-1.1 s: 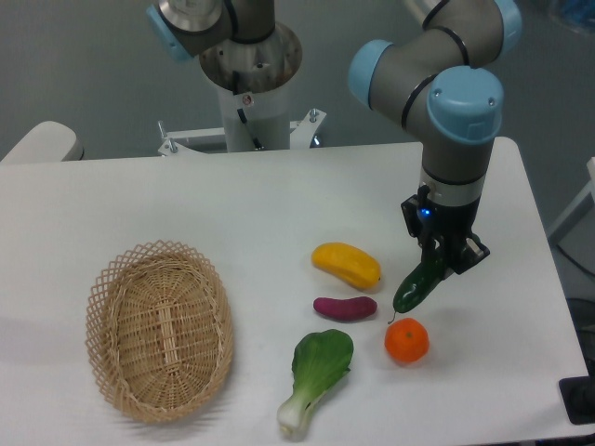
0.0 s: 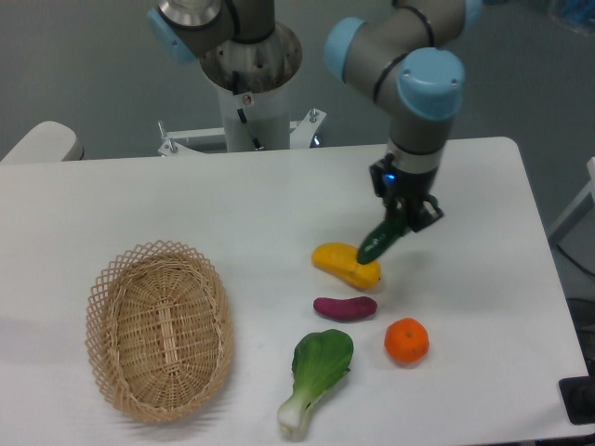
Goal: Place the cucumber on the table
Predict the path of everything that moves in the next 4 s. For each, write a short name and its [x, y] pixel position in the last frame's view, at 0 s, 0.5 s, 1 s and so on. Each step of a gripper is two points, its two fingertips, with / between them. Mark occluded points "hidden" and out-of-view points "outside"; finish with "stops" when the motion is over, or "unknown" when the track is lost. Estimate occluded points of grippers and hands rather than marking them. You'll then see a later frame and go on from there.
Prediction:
green cucumber: [388, 231] [318, 234] [286, 249] [282, 254] [282, 256] [284, 257] stops
gripper: [402, 227]/[394, 219] [328, 219]/[319, 213] [292, 246]/[283, 240] [294, 249]/[283, 242] [294, 250]/[281, 241] [298, 254]/[279, 240] [320, 268]/[280, 242] [397, 272]/[346, 251] [476, 260]/[432, 226]

